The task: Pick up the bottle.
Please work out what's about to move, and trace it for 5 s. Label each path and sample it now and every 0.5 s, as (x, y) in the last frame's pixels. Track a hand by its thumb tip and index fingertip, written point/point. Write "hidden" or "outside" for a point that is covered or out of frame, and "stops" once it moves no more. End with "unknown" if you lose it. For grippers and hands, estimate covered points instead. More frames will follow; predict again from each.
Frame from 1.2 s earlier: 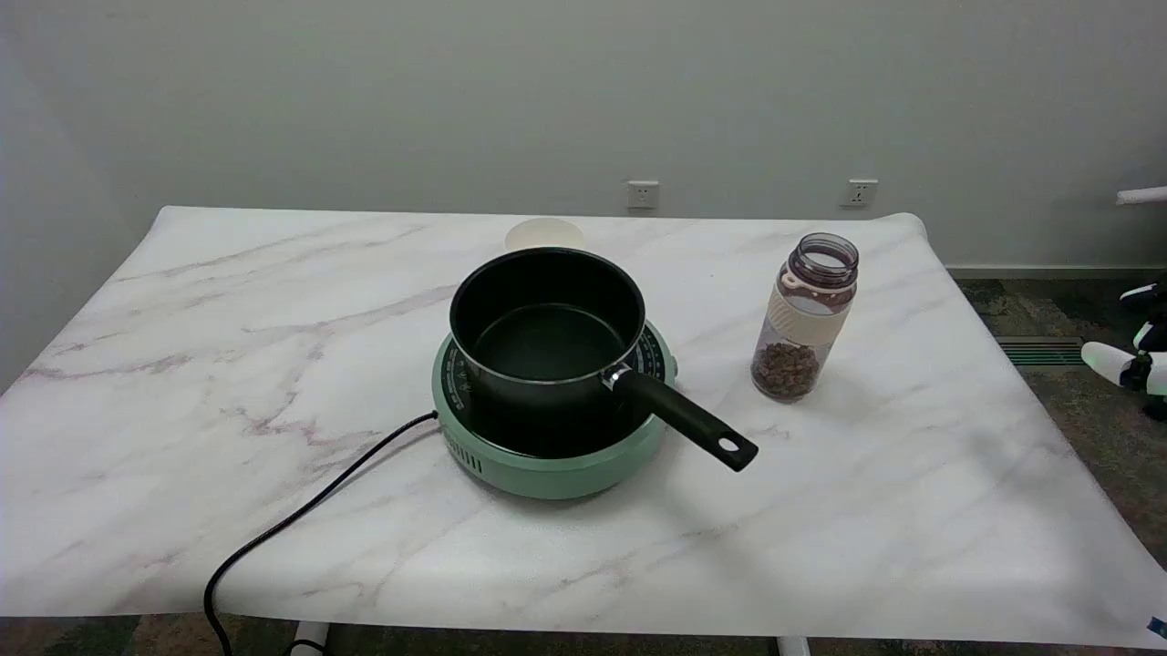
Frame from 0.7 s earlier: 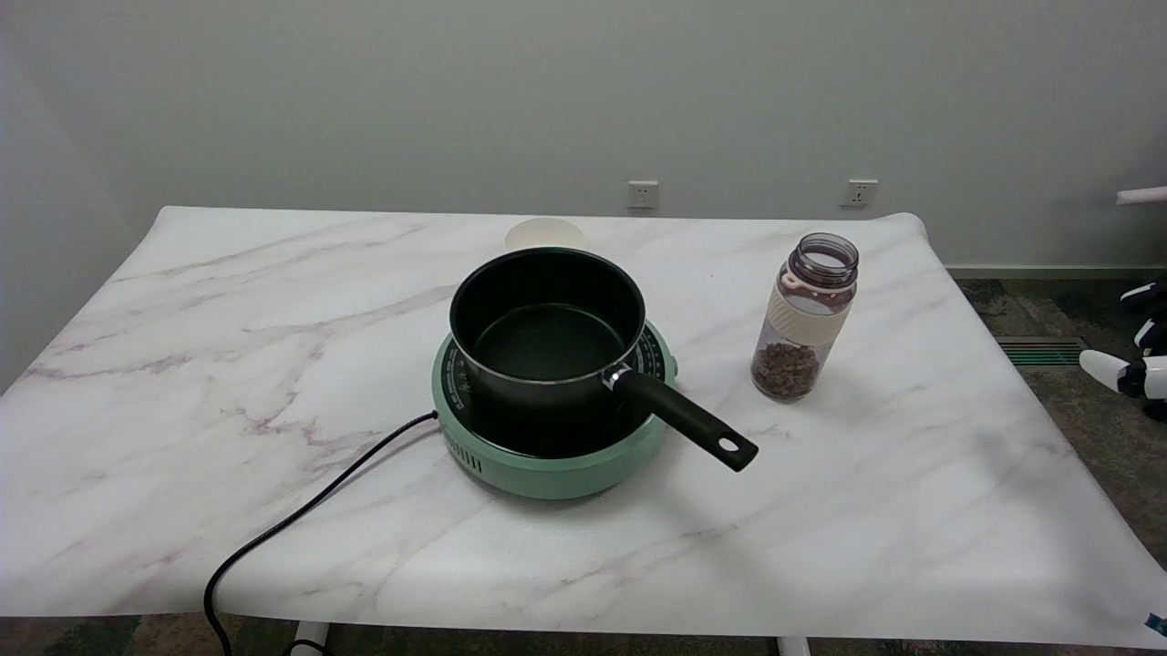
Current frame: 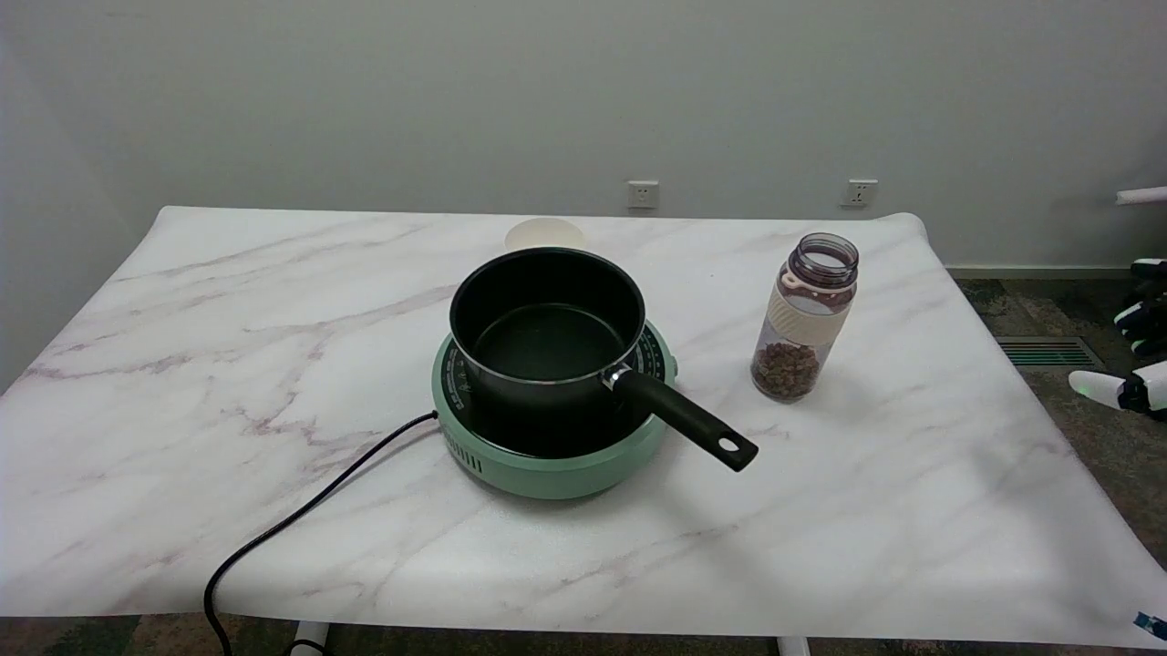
right robot hand: (1072, 379)/(1134, 268) (1046, 351)/(1097, 226) (1015, 320)/(1040, 196) (997, 323)/(982, 198) (978, 335)/(937, 211) (945, 346)/(893, 231) (906, 341)/(861, 233) (868, 333)/(831, 231) (835, 327)/(805, 230) (822, 330)/(790, 233) (811, 339)/(782, 241)

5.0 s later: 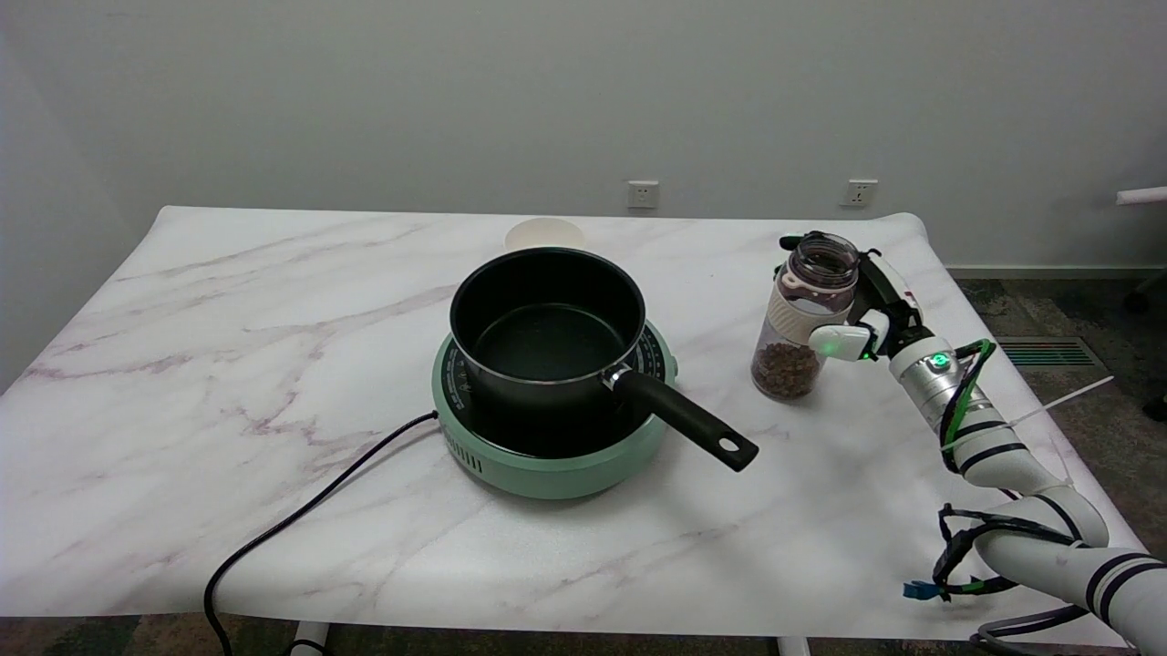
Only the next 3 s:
clear bottle with brown contents: (804, 319) (804, 319) (807, 320) (810, 320) (813, 319) (822, 309) (840, 273)
right robot hand: (811, 339)/(782, 241) (791, 337)/(777, 253) (780, 338)/(776, 258) (771, 330)/(776, 267) (773, 328)/(781, 275) (782, 321)/(791, 266) (799, 287)/(806, 231)

